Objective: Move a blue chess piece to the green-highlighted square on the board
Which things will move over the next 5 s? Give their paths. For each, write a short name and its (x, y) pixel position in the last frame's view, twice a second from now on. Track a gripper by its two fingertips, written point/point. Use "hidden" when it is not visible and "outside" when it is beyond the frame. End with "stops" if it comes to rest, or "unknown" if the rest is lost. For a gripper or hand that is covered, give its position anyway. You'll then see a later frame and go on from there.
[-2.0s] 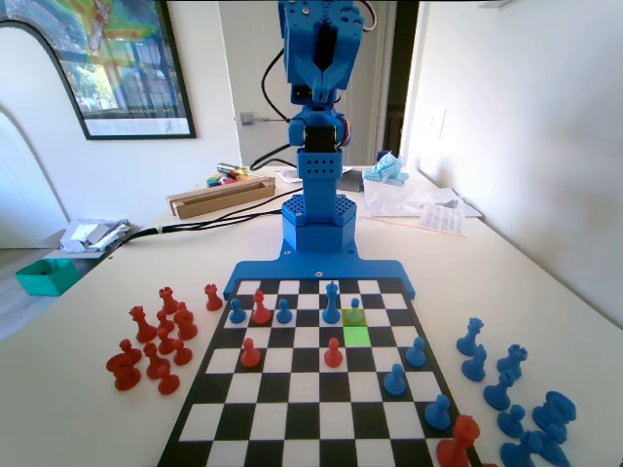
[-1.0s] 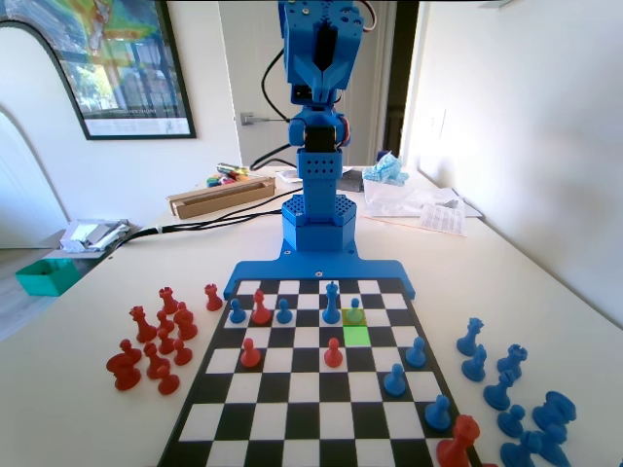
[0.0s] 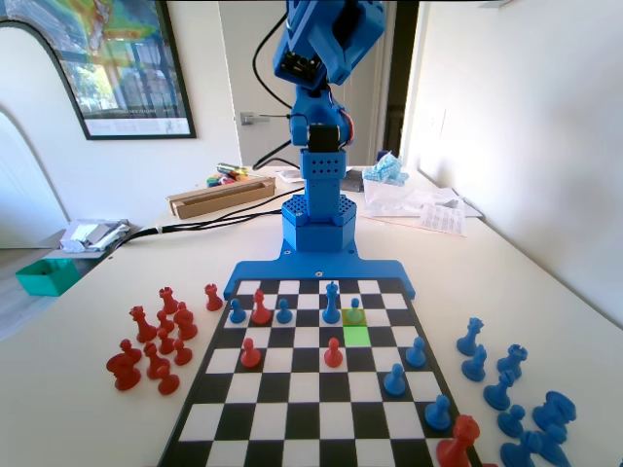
gripper: (337, 112)/(337, 112) (345, 192)/(345, 192) (371, 232)/(371, 232) (373, 269)/(374, 267) (360, 291)/(365, 285) (363, 311)/(370, 302) (362, 323)/(368, 314) (356, 325)/(362, 316) (357, 330)/(363, 321) (353, 334)/(359, 325) (352, 332)/(357, 325)

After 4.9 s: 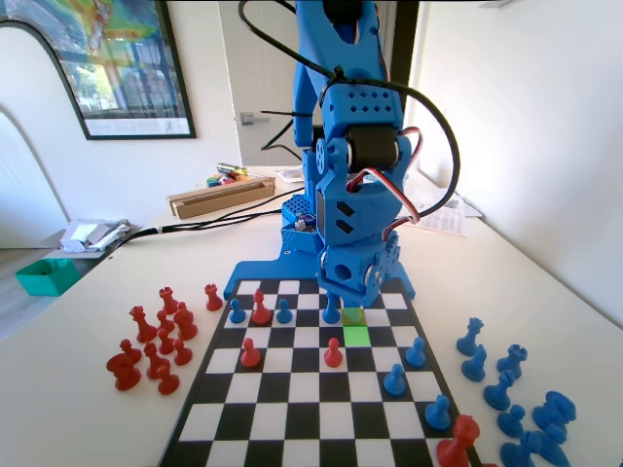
blue chess pawn: (354, 311) (354, 311) (355, 314) (356, 321) (357, 327) stops
gripper: (352, 333)/(358, 325) (352, 333)/(353, 332) (354, 335)/(355, 334) (355, 344)/(356, 343) (353, 350)/(355, 349) (353, 350)/(360, 343) (354, 317)/(365, 310) (372, 181)/(385, 180) (333, 119)/(344, 120) (321, 130)/(329, 131) (314, 127)/(314, 127)

